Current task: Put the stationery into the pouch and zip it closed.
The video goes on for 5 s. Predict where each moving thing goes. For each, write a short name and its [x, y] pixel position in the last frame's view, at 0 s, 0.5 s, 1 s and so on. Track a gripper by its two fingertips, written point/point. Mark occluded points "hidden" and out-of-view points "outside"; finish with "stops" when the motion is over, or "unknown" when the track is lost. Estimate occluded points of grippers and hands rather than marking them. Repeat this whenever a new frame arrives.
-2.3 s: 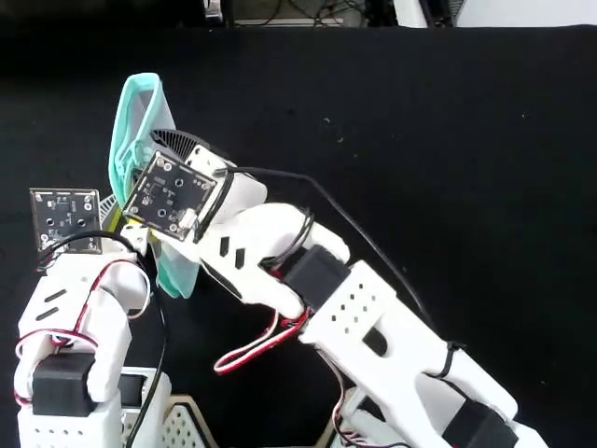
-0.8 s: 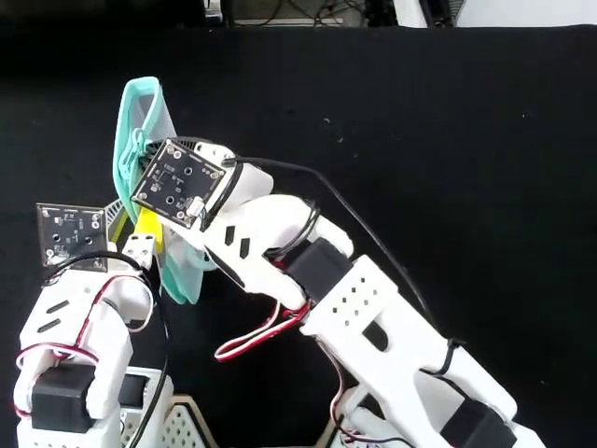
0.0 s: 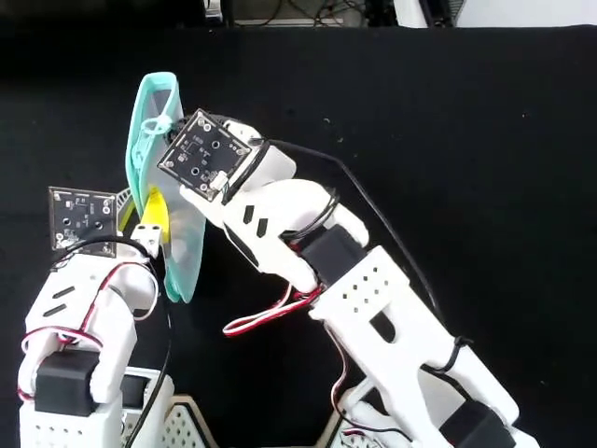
translucent mint zipper pouch: [168, 187] [172, 187] [175, 186] [178, 185] [180, 184] [185, 180] [190, 176] [195, 174] [195, 173] [190, 175] [135, 191]
left gripper: [154, 186]/[145, 187] [163, 187]/[155, 187] [167, 186]/[159, 187] [172, 186]/[163, 187] [173, 188]/[165, 188] [176, 189]/[167, 189] [179, 190]/[170, 189] [181, 190]/[172, 189] [180, 191]/[171, 189] [175, 192]/[166, 191] [116, 177]/[108, 178]
right gripper: [171, 128]/[166, 137] [176, 110]/[161, 142] [182, 107]/[172, 129] [188, 104]/[183, 117] [198, 90]/[195, 99] [217, 75]/[214, 82] [238, 64]/[234, 70] [259, 52]/[254, 57] [284, 43]/[277, 48] [312, 40]/[302, 44] [353, 78]/[343, 81]

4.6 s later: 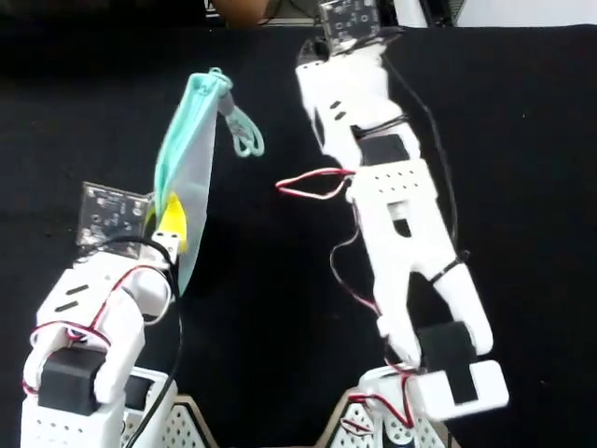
translucent mint zipper pouch: [188, 175] [121, 195] [112, 187] [188, 210] [219, 223] stops
left gripper: [173, 192]/[165, 191] [102, 174]/[93, 175] [118, 115]/[109, 115] [251, 157]/[237, 152] [294, 152]/[253, 147] [215, 215]/[182, 211] [135, 287]/[117, 284] [142, 302]/[127, 301] stops
right gripper: [318, 39]/[307, 43] [361, 88]/[352, 91] [417, 170]/[408, 171] [421, 230]/[412, 232] [414, 248]/[405, 250] [403, 264]/[395, 266] [394, 277]/[385, 280] stops

